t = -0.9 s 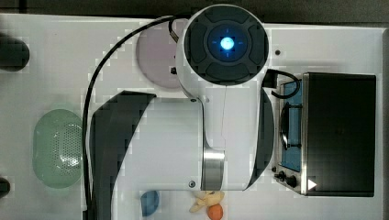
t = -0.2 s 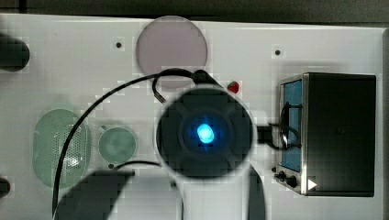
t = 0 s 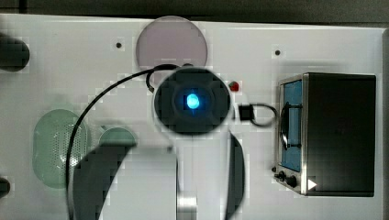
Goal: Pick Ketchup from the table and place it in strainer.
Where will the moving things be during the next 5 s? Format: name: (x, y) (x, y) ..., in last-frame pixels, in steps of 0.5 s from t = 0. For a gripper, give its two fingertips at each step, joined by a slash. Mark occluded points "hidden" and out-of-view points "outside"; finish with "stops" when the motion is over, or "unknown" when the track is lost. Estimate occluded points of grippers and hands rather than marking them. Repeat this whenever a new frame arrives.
red ketchup bottle: hidden hidden (179, 131) (179, 131) (179, 131) (176, 123) (160, 109) (117, 118) (62, 143) (66, 145) hidden
gripper: (207, 140)/(176, 115) (203, 131)/(174, 124) (203, 119)/(175, 121) (199, 114)/(174, 117) (194, 132)/(176, 134) (193, 128)/(175, 131) (180, 111)/(157, 115) (128, 124)/(103, 125) (72, 151)/(47, 150) (62, 152)/(30, 147) (80, 154)/(51, 149)

